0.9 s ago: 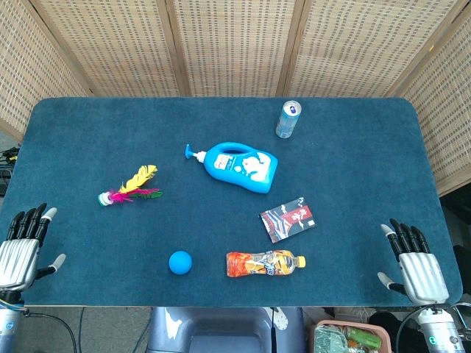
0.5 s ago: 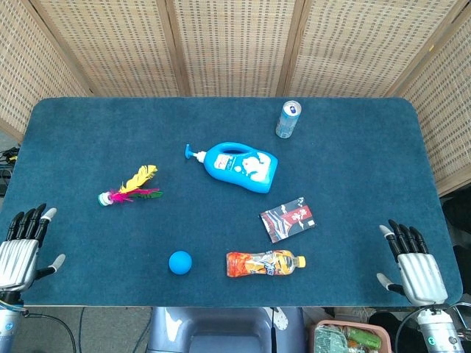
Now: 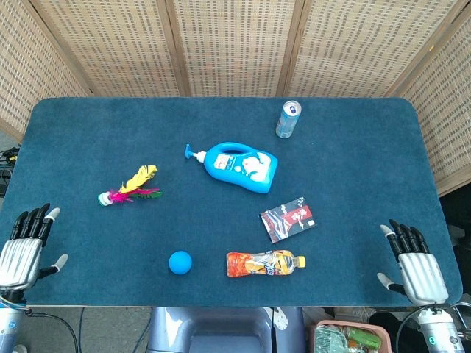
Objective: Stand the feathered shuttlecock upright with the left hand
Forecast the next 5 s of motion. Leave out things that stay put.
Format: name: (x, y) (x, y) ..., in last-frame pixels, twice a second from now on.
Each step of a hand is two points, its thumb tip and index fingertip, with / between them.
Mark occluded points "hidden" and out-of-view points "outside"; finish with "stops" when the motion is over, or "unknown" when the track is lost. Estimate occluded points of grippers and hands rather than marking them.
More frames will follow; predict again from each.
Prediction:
left robot hand: (66, 255)/(58, 210) (86, 231)/(82, 200) (113, 209)/(111, 186) (136, 198)/(135, 179) (145, 199)/(145, 183) (153, 199)/(154, 186) (156, 196)/(156, 188) (154, 195)/(154, 190) (148, 191)/(147, 187) (135, 188)/(132, 183) (129, 189)/(126, 185)

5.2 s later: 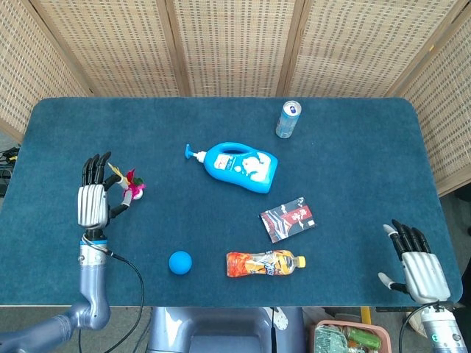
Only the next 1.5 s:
left robot hand: (130, 191)/(127, 187) (132, 197)/(110, 157) (121, 196)/(97, 154) (74, 238)/(60, 194)

